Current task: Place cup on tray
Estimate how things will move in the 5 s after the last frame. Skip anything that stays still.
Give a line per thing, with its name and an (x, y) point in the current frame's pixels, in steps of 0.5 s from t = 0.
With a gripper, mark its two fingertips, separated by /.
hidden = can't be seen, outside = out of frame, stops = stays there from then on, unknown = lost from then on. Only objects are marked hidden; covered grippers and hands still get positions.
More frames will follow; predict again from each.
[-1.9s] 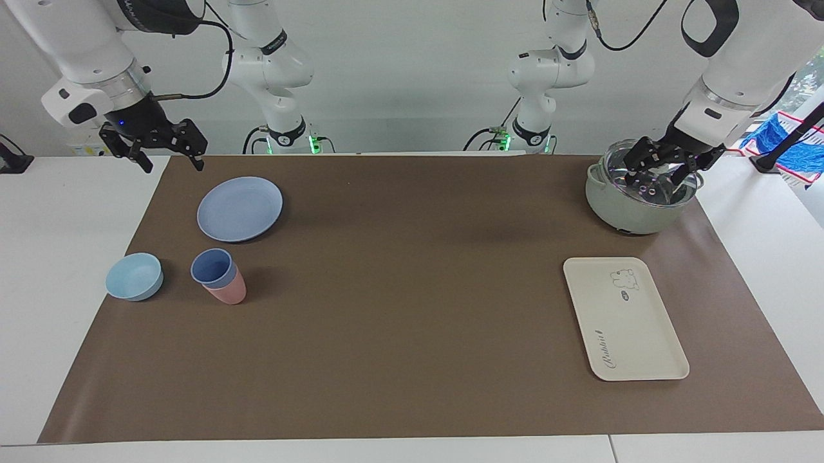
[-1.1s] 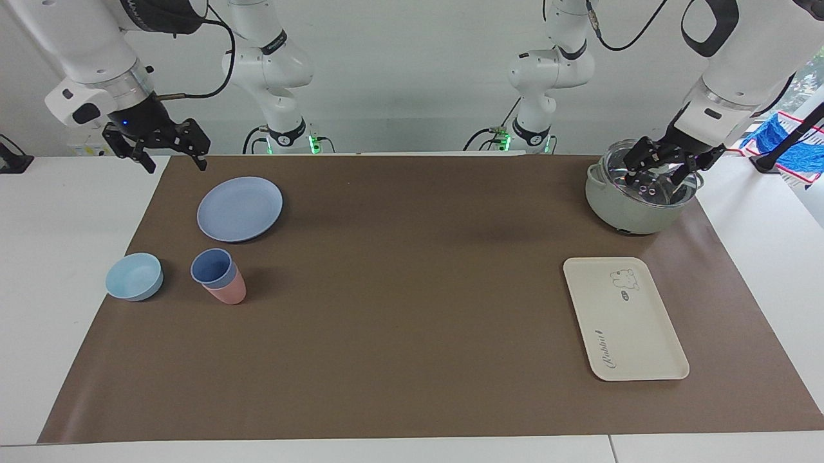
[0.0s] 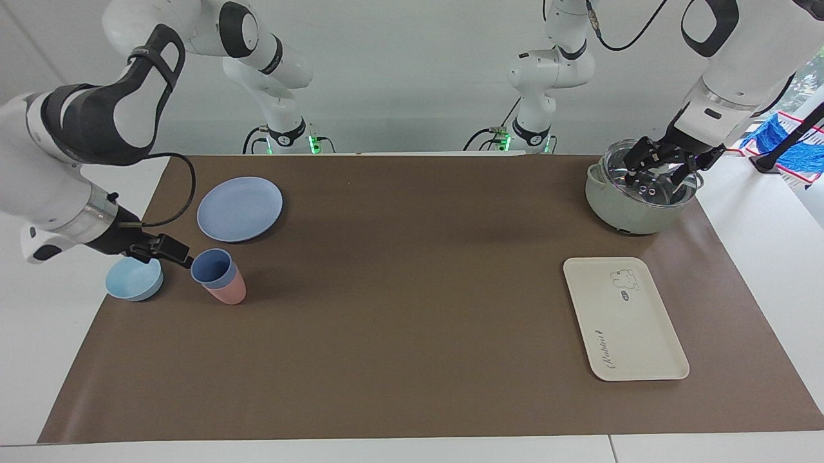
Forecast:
blue cup: (216, 274) (216, 274) (216, 274) (216, 274) (216, 274) (216, 274) (219, 271) (221, 264) (241, 252) (303, 242) (391, 227)
pink cup: (224, 283) (224, 283) (224, 283) (224, 283) (224, 283) (224, 283) (226, 281) (229, 275) (250, 263) (310, 251) (392, 236)
robot's right gripper: (151, 258)/(190, 262) (158, 291)/(188, 299) (176, 288)/(196, 307) (191, 285)/(209, 306) (203, 281)/(218, 305) (213, 280)/(226, 304) (226, 277)/(238, 300) (232, 272)/(241, 293) (244, 256)/(250, 278) (314, 246)/(322, 270) (395, 233)/(402, 260)

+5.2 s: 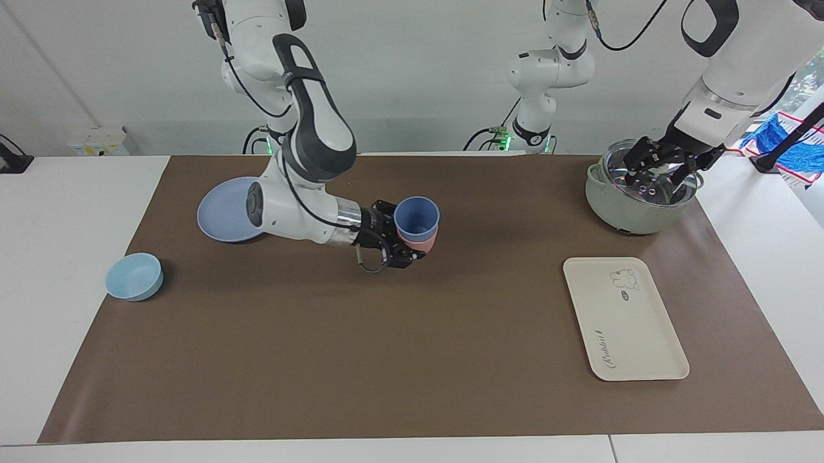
blue cup: (417, 223) (472, 213) (492, 206) (491, 207) (491, 208) (494, 204) (512, 191) (565, 207) (606, 241) (624, 265) (633, 284)
pink cup: (417, 232) (470, 222) (488, 216) (487, 217) (487, 218) (488, 220) (481, 225) (427, 242) (314, 253) (248, 257) (228, 271)
robot's left gripper: (631, 181)/(674, 180) (623, 182)/(665, 180) (529, 202)/(565, 192) (509, 203)/(542, 192) (505, 210)/(519, 205) (507, 204)/(509, 203) (518, 176)/(520, 176) (593, 200)/(595, 199) (619, 237)/(621, 237) (633, 259)/(635, 258) (650, 282)/(651, 281)
robot's right gripper: (417, 226)/(425, 254) (467, 217)/(472, 244) (485, 211)/(489, 237) (484, 213)/(488, 238) (484, 214)/(487, 239) (483, 216)/(486, 241) (482, 216)/(485, 242) (431, 240)/(434, 266) (314, 251)/(316, 278) (239, 247)/(242, 272) (235, 267)/(242, 291)

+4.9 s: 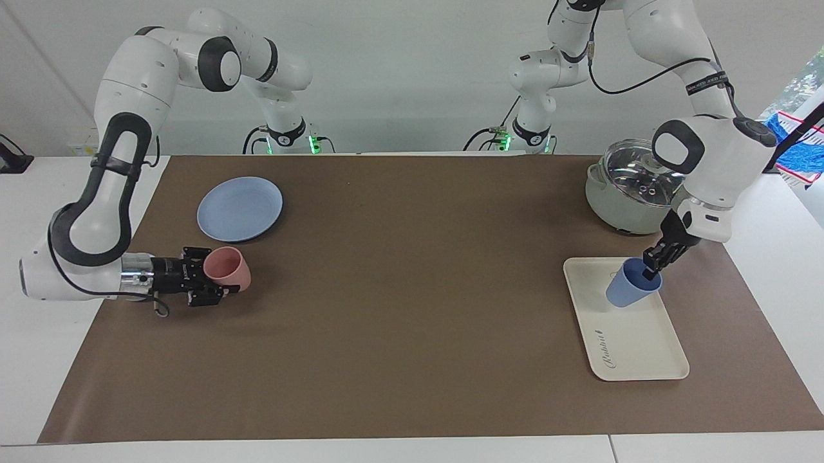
robot's left gripper: (650, 278)/(652, 277) (647, 289)/(649, 288) (644, 291)/(650, 289) (646, 269)/(677, 262) (637, 215)/(677, 214) (616, 169)/(661, 173) (617, 169)/(661, 172) (620, 170)/(663, 173) (624, 165)/(668, 167) stops
robot's right gripper: (234, 265)/(241, 289) (236, 274)/(244, 298) (237, 275)/(245, 298) (236, 275)/(245, 299) (225, 273)/(235, 300) (185, 265)/(197, 289) (152, 248)/(178, 263) (148, 199)/(187, 209) (162, 163)/(209, 166) (158, 152)/(206, 149) (157, 158)/(205, 155)

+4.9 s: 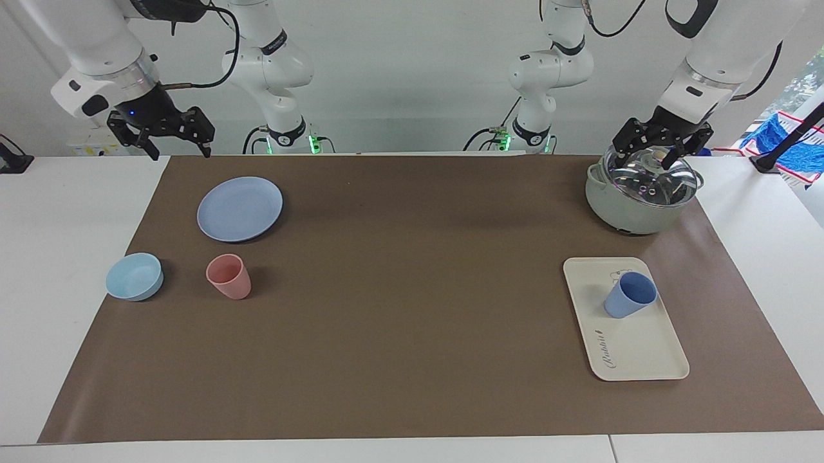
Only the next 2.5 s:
robot's right gripper: (161, 155)/(209, 152) (159, 167)/(207, 163) (162, 168)/(210, 164) (160, 168)/(208, 164) (158, 164)/(206, 161) (154, 171)/(202, 169)

